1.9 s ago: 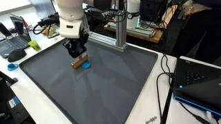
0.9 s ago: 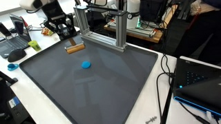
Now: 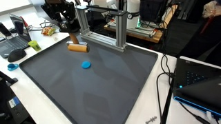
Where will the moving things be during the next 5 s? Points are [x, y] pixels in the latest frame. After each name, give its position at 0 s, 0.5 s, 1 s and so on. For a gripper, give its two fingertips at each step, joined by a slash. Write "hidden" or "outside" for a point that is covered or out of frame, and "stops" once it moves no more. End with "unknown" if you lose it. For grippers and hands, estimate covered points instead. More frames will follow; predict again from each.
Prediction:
wooden roller with handle: [76, 43] [76, 47] [78, 51] [81, 55] [83, 59] stops
gripper: [64, 28]/[72, 28] [65, 32]/[73, 33] [68, 45]/[74, 47] [73, 46]/[78, 48] [77, 47]/[81, 50] [77, 48]/[82, 51] [78, 48]/[82, 51] [78, 48]/[83, 50] [79, 47]/[84, 50] [78, 48]/[83, 51] [77, 49]/[82, 51]

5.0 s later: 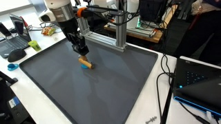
wooden roller with handle: [84, 59] [84, 60] [82, 61] [79, 64] [76, 65] [71, 62] [70, 56] [76, 56] [79, 57] [82, 58] [83, 59]
gripper: [77, 49]/[82, 51] [77, 49]/[82, 52] [76, 50]/[81, 53] [73, 53]/[78, 56] [70, 53]/[75, 56] [63, 49]/[68, 52] [62, 42]/[67, 45] [68, 43]/[74, 46] [74, 46]/[79, 48] [77, 47]/[82, 50] [76, 48]/[81, 51]

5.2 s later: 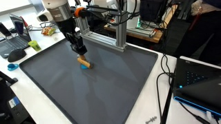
wooden roller with handle: [83, 59] [82, 59] [82, 60] [80, 62] [78, 63] [78, 58] [79, 56] [82, 57] [82, 61] [83, 61] [85, 60]
gripper: [76, 48]/[81, 51] [76, 48]/[80, 51] [75, 49]/[80, 52] [73, 51]/[78, 54] [71, 52]/[76, 55] [69, 46]/[73, 49] [73, 44]/[77, 47] [74, 44]/[77, 48] [75, 49]/[78, 52] [76, 49]/[78, 53] [79, 48]/[82, 52]

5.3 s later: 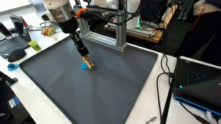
wooden roller with handle: [87, 60] [88, 59] [84, 61] [83, 62] [81, 63] [81, 63] [82, 62] [85, 61] [90, 57] [91, 56] [85, 51]
gripper: [80, 48]/[83, 52] [82, 48]/[84, 51] [77, 49]/[79, 53] [77, 49]/[78, 53] [75, 50]/[77, 54] [75, 50]/[77, 54] [76, 50]/[79, 54] [77, 49]/[80, 53] [82, 47]/[86, 50] [84, 46]/[88, 49] [77, 41]/[81, 43]

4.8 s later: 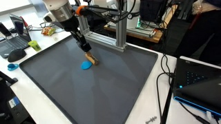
wooden roller with handle: [89, 55] [79, 44] [84, 37] [92, 32] [96, 28] [102, 25] [105, 25] [104, 25] [104, 24] [106, 23] [108, 22]
gripper: [82, 45]/[85, 48] [71, 31]/[74, 34] [75, 21]/[80, 23] [85, 19]/[90, 20] [90, 14]/[95, 15] [97, 11]/[102, 12] [100, 11]/[106, 13] [99, 12]/[105, 14] [98, 11]/[104, 12] [101, 10]/[106, 11] [104, 8]/[110, 10]

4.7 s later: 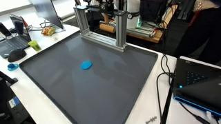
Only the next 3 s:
gripper: [102, 9]/[108, 10] [106, 8]/[111, 9] [106, 7]/[113, 8] [104, 5]/[115, 7] [102, 4]/[113, 6] [98, 1]/[110, 3] [88, 0]/[100, 3]

